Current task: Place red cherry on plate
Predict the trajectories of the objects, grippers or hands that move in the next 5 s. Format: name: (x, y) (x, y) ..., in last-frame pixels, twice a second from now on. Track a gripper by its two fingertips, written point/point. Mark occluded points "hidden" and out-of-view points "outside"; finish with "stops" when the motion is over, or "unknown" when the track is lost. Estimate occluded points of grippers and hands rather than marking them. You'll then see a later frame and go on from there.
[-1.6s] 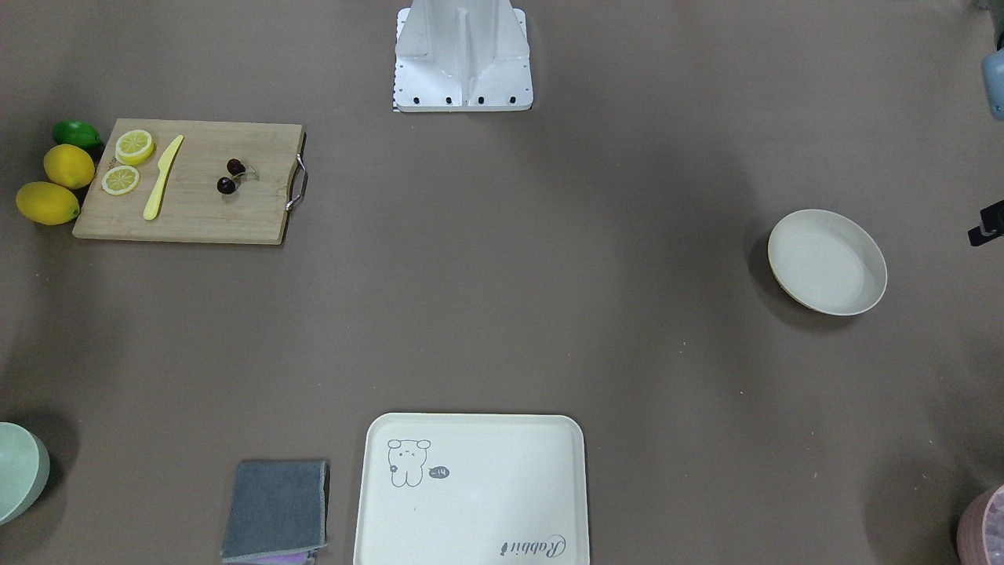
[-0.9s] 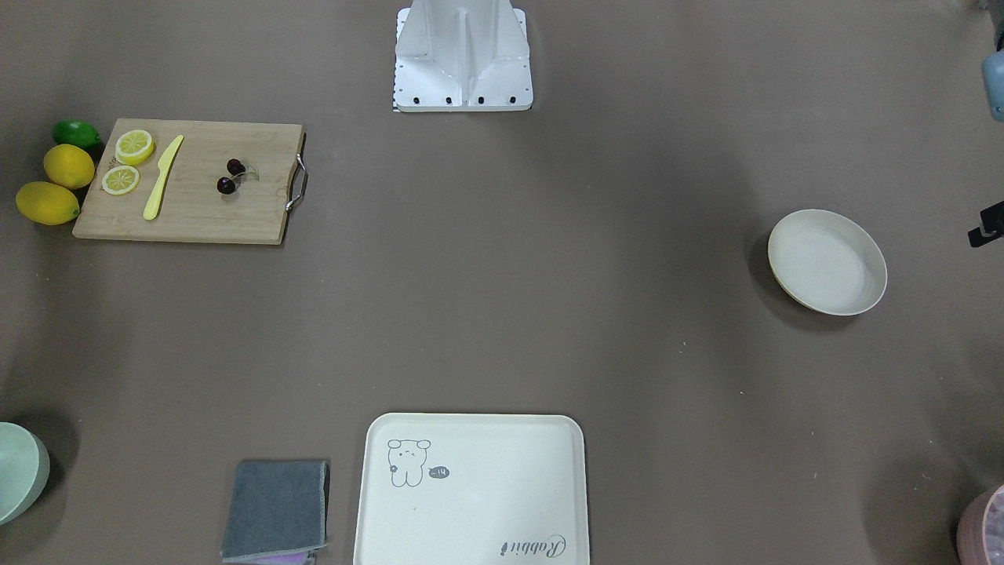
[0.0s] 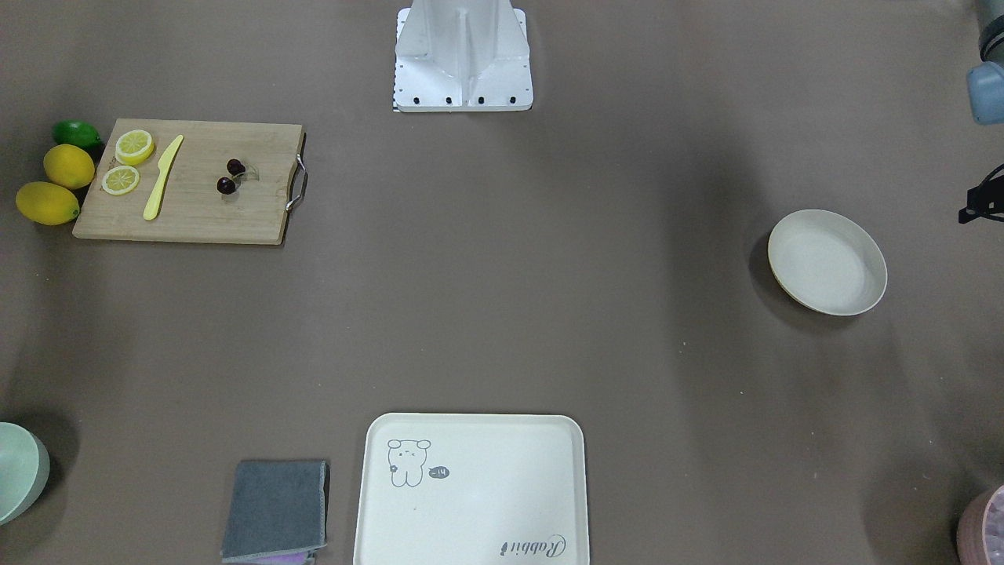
round white plate: (827, 262) (827, 262) (827, 262) (827, 262) (827, 262) (827, 262) (825, 264) (824, 267) (822, 270) (769, 281) (709, 294)
robot's left gripper: outside/(963, 219) (980, 253)/(928, 244) (949, 257)/(901, 249) (939, 259)/(892, 251) (926, 264)/(880, 256) (921, 269)/(876, 262) (906, 271)/(865, 265) (883, 272)/(873, 271) (874, 270)/(871, 270) (857, 272)/(855, 272) (806, 291)/(803, 291)

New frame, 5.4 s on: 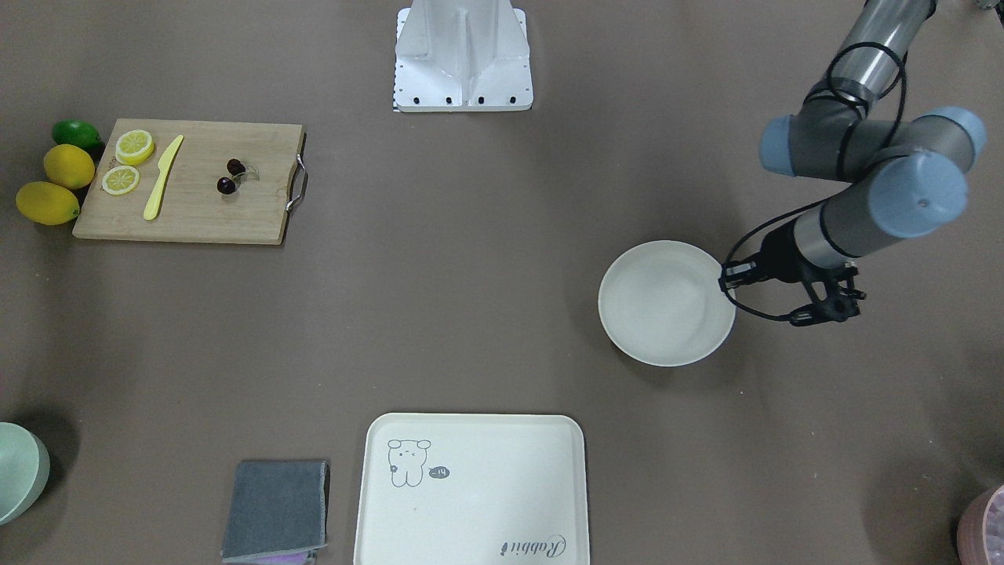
round white plate: (667, 303) (604, 285) (542, 268) (495, 259) (474, 262) (455, 265) stops
robot's left gripper: (726, 285)/(724, 285) (620, 255)/(617, 256) (577, 239)/(575, 239) (544, 237)/(542, 237) (513, 238)/(511, 238) (529, 243)/(503, 249) (633, 263)/(588, 271) (779, 293)/(728, 295) (919, 291)/(860, 281) (1001, 273)/(941, 260) outside/(946, 258)
robot's right gripper: outside outside outside outside outside outside outside outside outside outside (22, 229)/outside

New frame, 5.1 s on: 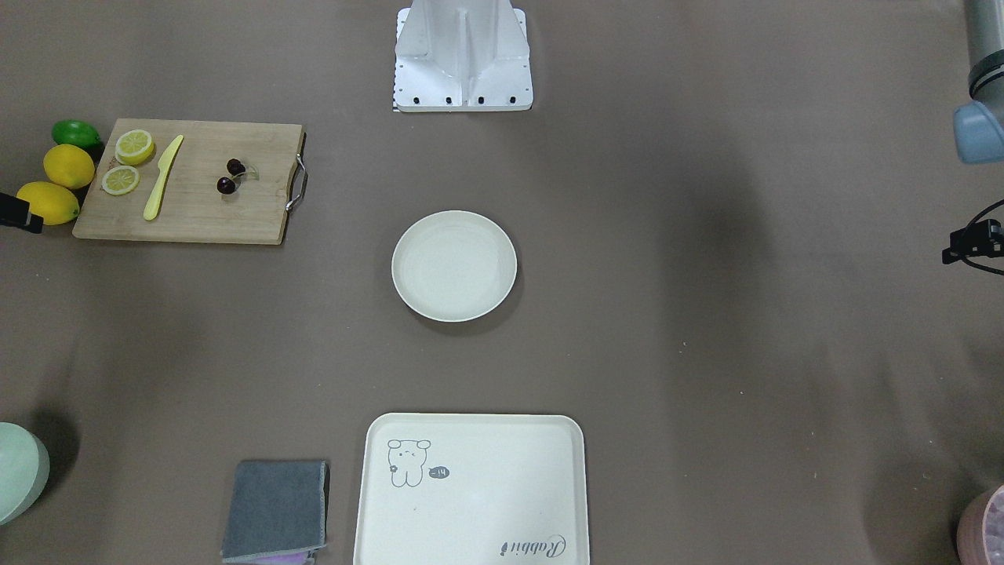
pair of dark red cherries: (232, 176) (232, 176) (232, 176) (232, 176) (232, 176) (232, 176) (232, 176) (240, 180) (253, 188) (267, 195) (329, 218)
robot's left gripper: outside/(946, 258) (1001, 270)/(942, 260) (986, 269)/(926, 260) (976, 267)/(917, 258) stops
robot's right gripper: (38, 226)/outside (151, 186)/(90, 183) (207, 179)/(150, 173) (231, 184)/(177, 179) (250, 182)/(198, 176) (250, 186)/(201, 182) (248, 188)/(207, 184) (240, 188)/(225, 187) (252, 193)/(240, 192) (275, 209)/(262, 207) (325, 233)/(311, 230)

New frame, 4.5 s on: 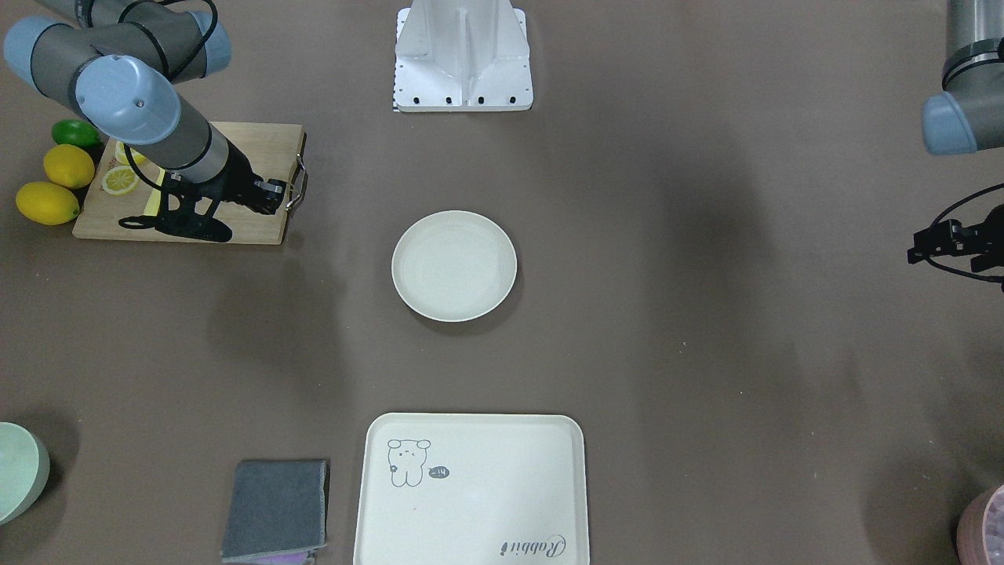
pair of dark red cherries: (265, 195) (327, 217) (390, 239) (422, 243) (439, 237) stops
robot's left gripper: (970, 267)/(912, 258) (969, 267)/(911, 258) (968, 267)/(910, 258) (968, 267)/(910, 258) (968, 267)/(910, 258) (968, 266)/(910, 258) (968, 267)/(910, 258) (964, 267)/(906, 259) (963, 267)/(906, 258) (990, 271)/(932, 260) outside/(989, 257)
robot's right gripper: (274, 209)/(261, 207) (323, 232)/(309, 230) (387, 257)/(373, 254) (431, 243)/(419, 239) (440, 239)/(428, 235) (447, 243)/(407, 231) (376, 261)/(321, 244) (244, 270)/(180, 257) (88, 267)/(16, 264) outside outside

